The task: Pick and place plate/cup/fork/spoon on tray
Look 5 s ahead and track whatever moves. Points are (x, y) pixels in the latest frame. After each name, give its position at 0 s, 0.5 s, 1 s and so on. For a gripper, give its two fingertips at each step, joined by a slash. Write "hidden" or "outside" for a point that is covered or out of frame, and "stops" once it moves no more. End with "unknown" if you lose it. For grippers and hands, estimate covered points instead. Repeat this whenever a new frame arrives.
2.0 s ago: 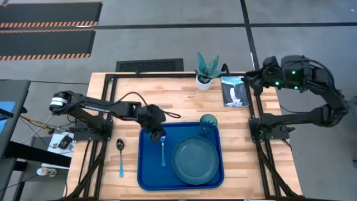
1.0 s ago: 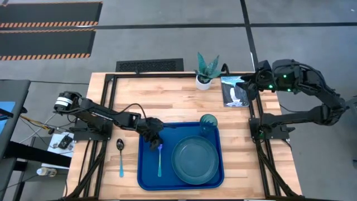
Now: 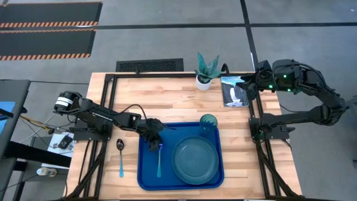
metal spoon with blue handle: (120, 157) (120, 157) (120, 157) (120, 157) (120, 157) (120, 157) (120, 157) (121, 157) (123, 159) (130, 162) (144, 152)
robot's left gripper: (163, 140)/(163, 143) (162, 139)/(163, 141) (145, 130)/(148, 133) (119, 131)/(124, 136) (124, 144)/(130, 147) (119, 151)/(127, 151) (117, 153)/(125, 153) (121, 153)/(123, 153) (124, 153)/(124, 153) (132, 157)/(132, 157) (145, 146)/(145, 146)

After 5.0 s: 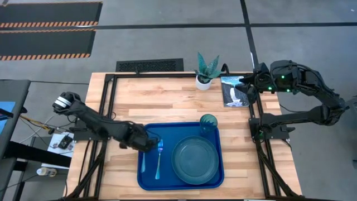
metal spoon with blue handle: (144, 152) (150, 154) (149, 155) (150, 157) stops
robot's left gripper: (145, 146)/(145, 146) (151, 149)/(151, 149) (150, 151)/(150, 151) (151, 153)/(151, 153) (151, 153)/(151, 153) (150, 153)/(153, 153) (148, 149)/(154, 150) (147, 137)/(151, 139) (130, 102)/(131, 106) (120, 96)/(120, 100) (115, 96)/(114, 100)
robot's right gripper: (235, 87)/(239, 81) (235, 89)/(238, 82) (235, 89)/(238, 82) (235, 88)/(238, 82) (235, 88)/(238, 82) (235, 89)/(238, 82) (235, 87)/(238, 80) (235, 86)/(238, 78) (265, 75)/(267, 65) (277, 81)/(277, 72) (268, 90)/(267, 81)

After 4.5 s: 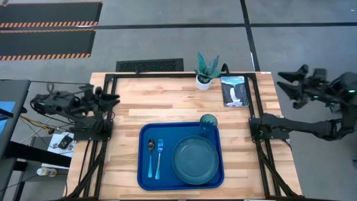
robot's left gripper: (120, 96)/(120, 100) (115, 96)/(114, 100) (120, 96)/(120, 100) (130, 104)/(131, 107) (135, 106)/(136, 108) (138, 112)/(136, 110) (132, 108)/(130, 112) (138, 112)/(138, 118) (137, 109)/(138, 114) (137, 107)/(139, 113) (139, 115)/(139, 121)
robot's right gripper: (277, 81)/(277, 72) (268, 90)/(267, 81) (257, 94)/(256, 86) (239, 101)/(238, 94) (231, 105)/(229, 99) (237, 93)/(234, 90) (240, 95)/(236, 90) (232, 108)/(229, 100) (228, 105)/(228, 97) (226, 115)/(225, 106) (224, 120)/(223, 112)

